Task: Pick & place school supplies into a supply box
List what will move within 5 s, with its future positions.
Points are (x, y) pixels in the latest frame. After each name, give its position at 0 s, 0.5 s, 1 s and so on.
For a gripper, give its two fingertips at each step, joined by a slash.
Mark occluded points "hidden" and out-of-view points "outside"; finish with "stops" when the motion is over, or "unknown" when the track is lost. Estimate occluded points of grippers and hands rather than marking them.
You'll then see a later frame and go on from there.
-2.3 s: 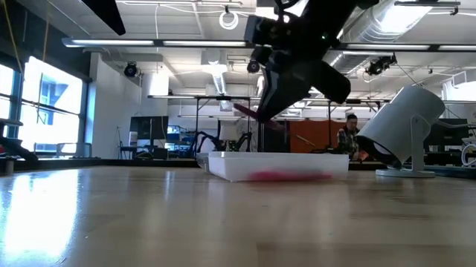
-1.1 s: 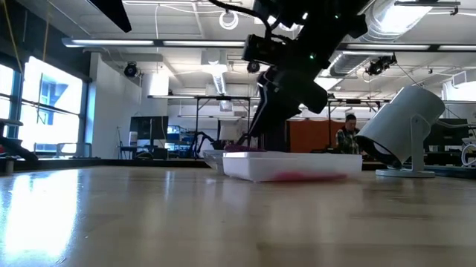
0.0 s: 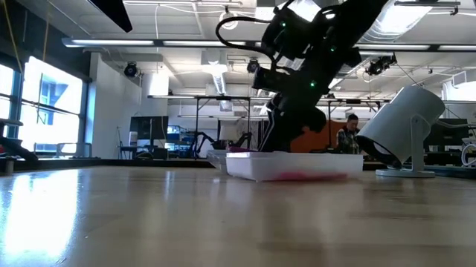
pink scissors: (254, 155) (263, 156) (269, 157) (274, 158) (279, 159) stops
robot's left gripper: (130, 30)/(131, 30) (130, 30)/(131, 30) (130, 30)/(131, 30) (129, 31)/(130, 31) (129, 31)/(130, 31) (129, 31)/(130, 31) (136, 28)/(137, 28) (150, 69)/(150, 69) (209, 125)/(209, 124) (228, 152)/(229, 152) (243, 150)/(244, 150)
robot's right gripper: (264, 158)/(263, 155) (273, 161)/(273, 158) (267, 155)/(267, 155) (273, 143)/(273, 143) (273, 142)/(274, 141) (262, 149)/(264, 149) (265, 147)/(266, 146) (275, 102)/(275, 102) (343, 146)/(343, 146) (344, 179)/(344, 179) (339, 181)/(339, 181)

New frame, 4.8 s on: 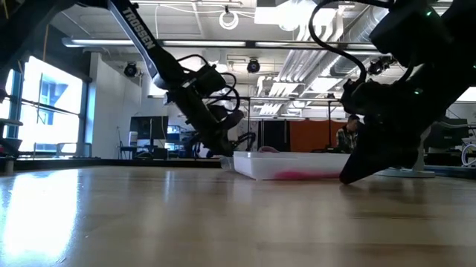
translucent plastic supply box: (295, 165) (296, 165) (296, 165) (297, 166) (298, 166) (297, 166) (297, 166) (297, 161) (296, 152) (295, 144) (295, 158)
red marker: (312, 175) (314, 176) (314, 176) (318, 176) (321, 177) (321, 177) (322, 177) (320, 176) (315, 176) (310, 175) (300, 175)
robot's left gripper: (233, 157)/(233, 157) (256, 140)/(257, 140) (228, 155)/(229, 155) (236, 165)/(236, 165) (236, 162)/(236, 162) (243, 147)/(243, 147) (225, 159)/(225, 159) (238, 156)/(238, 156) (250, 130)/(250, 130) (268, 100)/(268, 100) (293, 68)/(293, 67)

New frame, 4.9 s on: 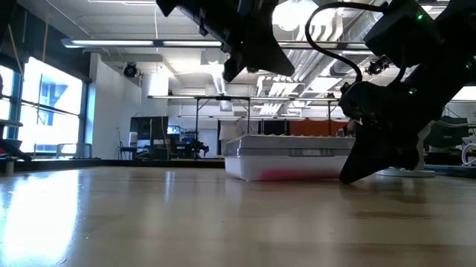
translucent plastic supply box: (295, 158) (295, 158) (295, 158) (284, 158) (274, 159) stops
red marker: (300, 175) (300, 175) (300, 175) (286, 175) (271, 174) stops
robot's left gripper: (294, 69)/(294, 68) (268, 93)/(269, 93) (262, 128)/(263, 127) (233, 143)/(233, 143) (230, 134)/(230, 134) (223, 48)/(223, 48) (152, 27)/(153, 27) (136, 58)/(136, 56) (135, 63)/(135, 61) (134, 63)/(134, 61) (123, 84)/(122, 82)
robot's right gripper: (340, 183)/(340, 183) (346, 152)/(346, 152) (318, 110)/(318, 110) (318, 138)/(318, 138) (305, 105)/(305, 105) (328, 43)/(328, 43) (408, 12)/(408, 12) (428, 4)/(428, 4) outside outside outside

